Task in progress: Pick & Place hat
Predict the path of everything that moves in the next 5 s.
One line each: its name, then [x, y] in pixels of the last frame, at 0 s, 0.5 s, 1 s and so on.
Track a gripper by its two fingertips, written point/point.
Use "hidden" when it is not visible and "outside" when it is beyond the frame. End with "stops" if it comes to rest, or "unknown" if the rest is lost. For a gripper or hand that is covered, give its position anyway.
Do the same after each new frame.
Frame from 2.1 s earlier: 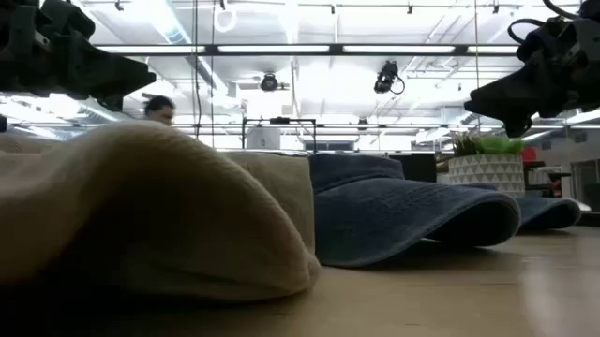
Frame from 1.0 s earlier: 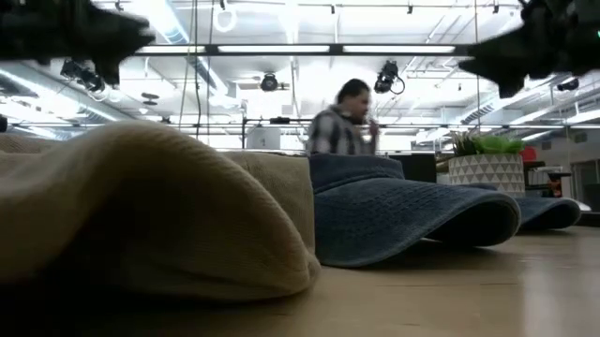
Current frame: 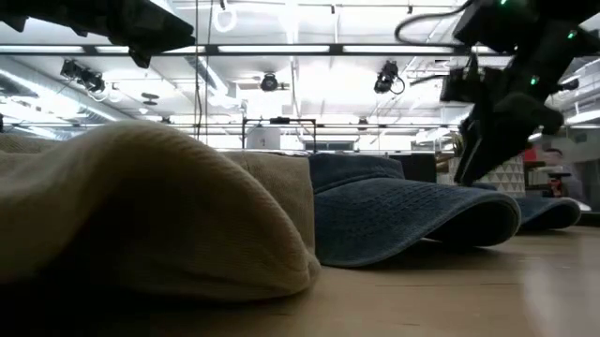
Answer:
blue denim visor: [506, 208] [492, 207] [426, 146] [331, 86] [295, 92] [296, 125] [296, 157] hidden hidden hidden hidden
blue denim visor: [397, 211] [397, 211] [397, 211] [397, 211] [397, 211] [397, 211] [397, 211] [397, 211] [397, 211] [397, 211] [368, 161]
robot's left gripper: [195, 41]/[193, 31] [195, 41]/[193, 31] [195, 41]/[193, 31] [195, 41]/[193, 31] [195, 41]/[192, 31] [195, 41]/[192, 31] [195, 41]/[192, 31] [194, 46]/[191, 36] [212, 8]/outside [240, 4]/outside [239, 5]/outside
robot's right gripper: [463, 187]/[456, 185] [439, 209]/[438, 206] [409, 151]/[409, 152] [319, 39]/[319, 39] [270, 114]/[270, 114] [272, 156]/[272, 156] [272, 156]/[278, 156] [313, 71]/[309, 80] [359, 37]/[337, 59] [382, 150]/[359, 163] [379, 186]/[373, 188]

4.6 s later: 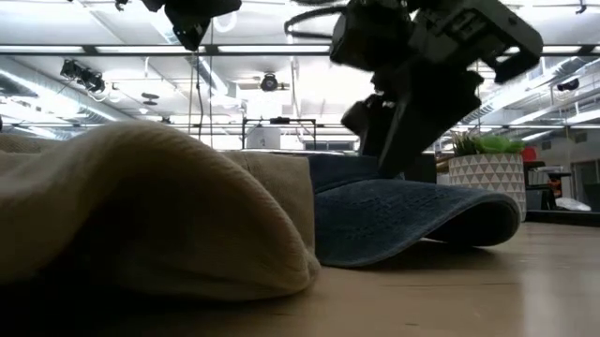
blue denim visor: [397, 211] [360, 148] [323, 86] [289, 110] [291, 168] stops
tan fabric visor: [150, 213] [149, 213] [148, 213] [148, 213] [148, 213] [148, 213] [148, 213] [148, 213] [155, 205] [154, 205] [132, 62]
robot's left gripper: [240, 3]/outside [239, 5]/outside [240, 5]/outside [241, 8]/outside [240, 14]/outside [240, 15]/outside outside [166, 113]/[150, 85] [160, 226]/[147, 221] [169, 161]/[168, 160] outside
robot's right gripper: [385, 175]/[361, 184] [381, 180]/[379, 180] [331, 74]/[331, 73] [287, 104]/[287, 104] [297, 164]/[297, 163] [306, 149]/[305, 144] [304, 87]/[303, 85] [305, 49]/[301, 58] [319, 6]/[307, 23] stops

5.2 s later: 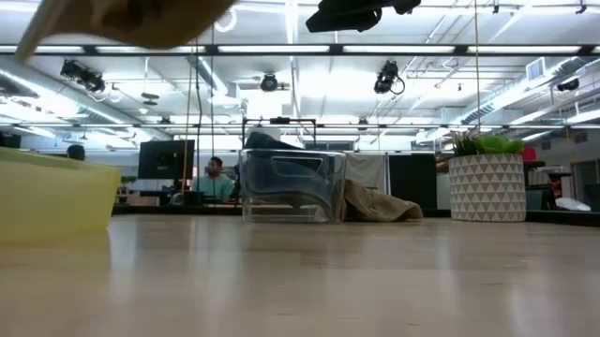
tan fabric visor: [124, 5] [66, 55] [7, 105] [5, 150] [4, 180] stops
robot's left gripper: outside [91, 30]/[91, 30] outside outside outside outside [2, 92]/outside outside outside [137, 45]/[130, 41] [176, 82]/[171, 85]
robot's right gripper: [322, 10]/[310, 26] [325, 14]/[311, 29] [325, 15]/[310, 28] [325, 14]/[310, 28] [325, 15]/[310, 28] [325, 15]/[311, 28] [325, 15]/[311, 28] [326, 15]/[311, 28] [342, 29]/[325, 41] [380, 136]/[376, 128] [358, 150]/[360, 147]

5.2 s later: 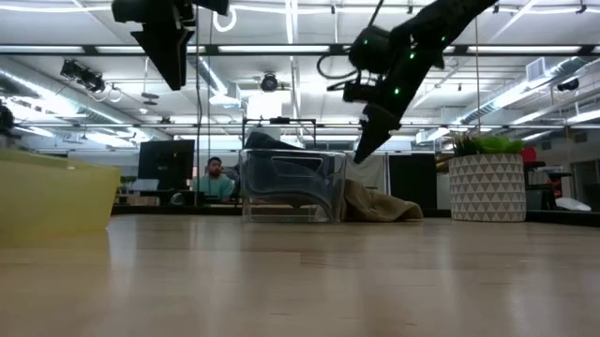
tan baseball cap: [369, 202] [370, 207] [394, 198] [382, 185] [370, 172] [358, 159] [370, 157] [297, 131] [96, 70] [11, 53] [7, 86]
robot's left gripper: [183, 86]/[178, 90] [187, 89]/[183, 93] [199, 86]/[195, 87] [281, 39]/[284, 28] [333, 101]/[340, 95] [345, 98]/[354, 90] [326, 113]/[331, 105] [280, 122]/[280, 122] outside outside outside
robot's right gripper: [355, 161]/[357, 159] [350, 203]/[356, 200] [379, 181]/[379, 181] [378, 123]/[378, 123] [368, 103]/[368, 103] [345, 102]/[345, 102] [316, 65]/[316, 65] [333, 82]/[329, 86] [331, 77]/[325, 87] [327, 82]/[323, 91] [323, 87]/[321, 94]

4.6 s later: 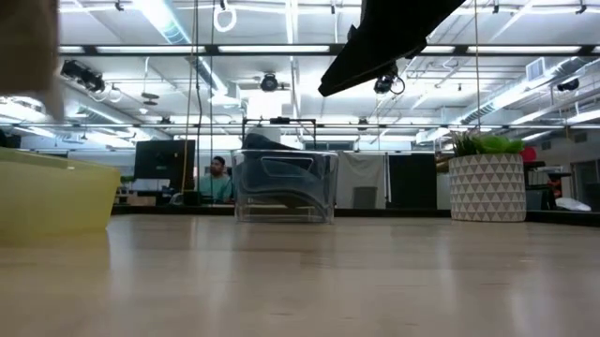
tan baseball cap: [0, 51] [9, 94] [17, 137] [19, 145] [16, 151] [9, 170] [5, 171] [5, 165] stops
yellow plastic tub: [49, 196] [54, 195] [59, 195] [61, 195] [61, 195] [58, 195] stops
robot's left gripper: outside outside outside outside [7, 70]/outside outside outside outside [151, 22]/outside [225, 26]/[223, 6] [275, 84]/[278, 72]
robot's right gripper: [325, 84]/[322, 92] [323, 87]/[321, 94] [321, 84]/[318, 91] [320, 83]/[318, 91] [321, 83]/[318, 91] [321, 83]/[318, 91] [324, 79]/[320, 88] outside/[462, 28] outside outside outside

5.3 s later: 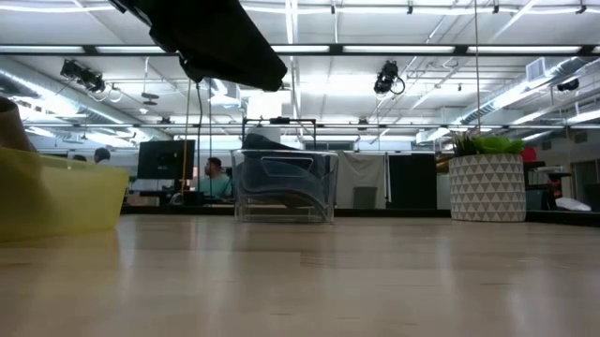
tan baseball cap: hidden hidden [473, 172] [448, 173] [405, 174] [377, 190] [260, 68] [117, 33] [33, 101] [17, 94] [5, 89]
robot's left gripper: [281, 83]/[285, 72] [281, 83]/[285, 70] [341, 14]/outside [362, 97]/[372, 85] [360, 123]/[369, 112] [352, 139]/[353, 139] [259, 31]/[260, 30] [126, 9]/[126, 8] outside outside outside
robot's right gripper: outside outside [510, 117]/[509, 117] [382, 133]/[382, 133] [353, 105]/[353, 105] [366, 107]/[362, 108] [401, 107]/[389, 111] [409, 115]/[398, 119] [405, 118]/[395, 121] [399, 121]/[390, 123] [394, 123]/[386, 125]

